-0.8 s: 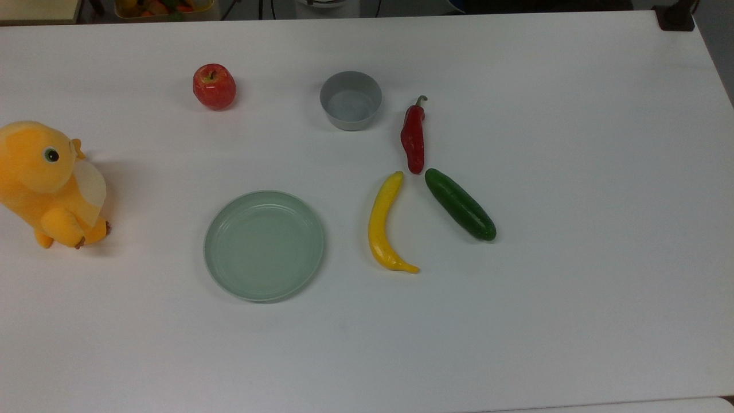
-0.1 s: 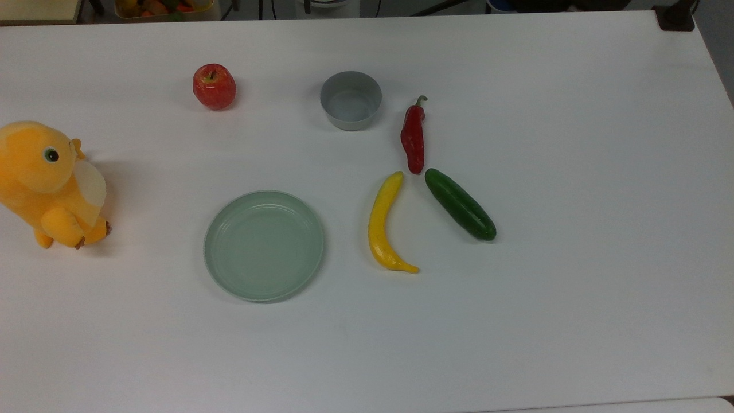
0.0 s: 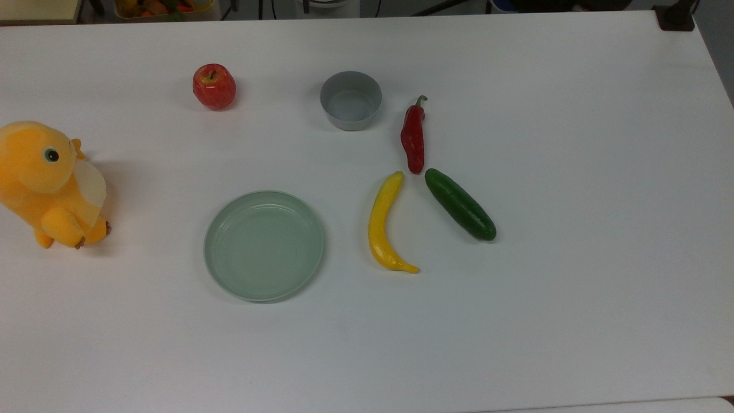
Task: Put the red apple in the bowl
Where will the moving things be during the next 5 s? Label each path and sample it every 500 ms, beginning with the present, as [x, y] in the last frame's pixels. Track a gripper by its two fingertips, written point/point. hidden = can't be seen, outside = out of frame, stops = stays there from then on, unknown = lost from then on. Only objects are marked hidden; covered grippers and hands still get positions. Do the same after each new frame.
red apple: [214, 87] [214, 87] [214, 87] [214, 87] [214, 87] [214, 89] [213, 87] [214, 44] [251, 5] [314, 2] [347, 46]
robot gripper: [306, 13]/[370, 0] outside [148, 37]/[206, 26] [160, 54]/[215, 44] [178, 80]/[229, 70] [188, 97]/[237, 86] [192, 100]/[236, 90] [193, 59]/[240, 49] outside [305, 17]/[354, 7] [325, 60]/[369, 49]

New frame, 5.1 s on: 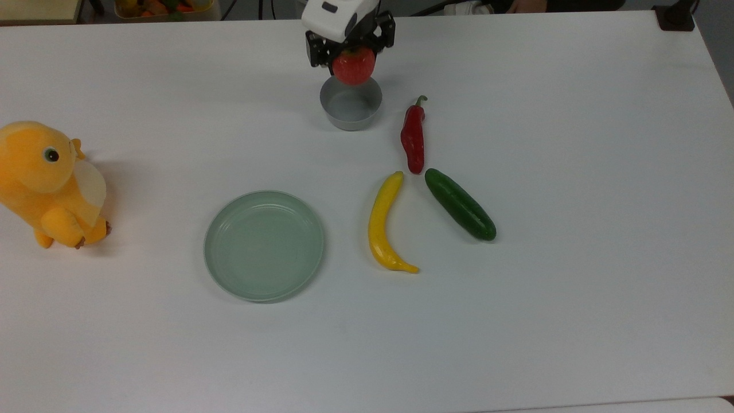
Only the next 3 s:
red apple: [353, 63] [354, 88] [354, 100] stops
robot gripper: [333, 76]/[375, 65] [334, 99]/[376, 89] [331, 102]/[380, 91] [328, 85]/[382, 76] outside outside [303, 7]/[368, 0]

